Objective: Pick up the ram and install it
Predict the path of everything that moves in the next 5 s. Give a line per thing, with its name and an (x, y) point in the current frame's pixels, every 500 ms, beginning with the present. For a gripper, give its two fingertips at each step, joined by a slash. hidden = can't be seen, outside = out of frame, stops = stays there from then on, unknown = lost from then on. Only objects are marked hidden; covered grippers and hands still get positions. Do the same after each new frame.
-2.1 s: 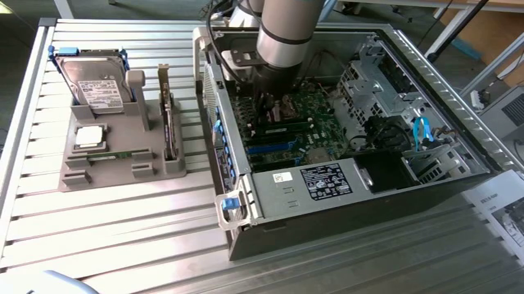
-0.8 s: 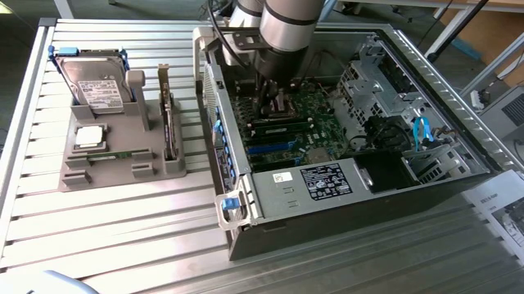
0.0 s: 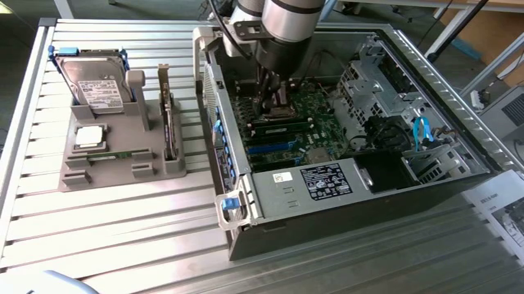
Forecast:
black robot gripper: (257, 115)/(258, 113) (258, 113)/(258, 110) (258, 110)/(259, 108) (259, 107)/(261, 105) (260, 105)/(262, 103) (261, 102)/(263, 101) (262, 100)/(263, 99) (262, 98)/(264, 96) (263, 95)/(264, 93) (264, 92)/(265, 90) (265, 89)/(267, 88)

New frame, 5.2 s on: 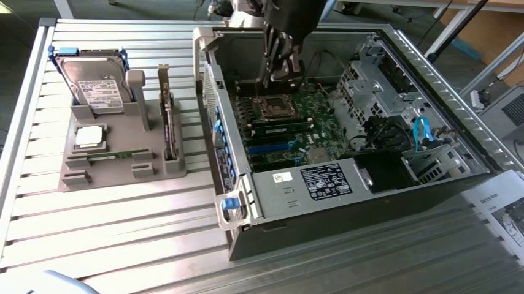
black robot gripper: (265, 88)/(267, 87) (266, 87)/(268, 85) (269, 86)/(271, 84) (274, 85)/(276, 83) (282, 85)/(284, 83) (289, 85)/(291, 83) (296, 84)/(297, 82) (300, 84)/(302, 82) stops

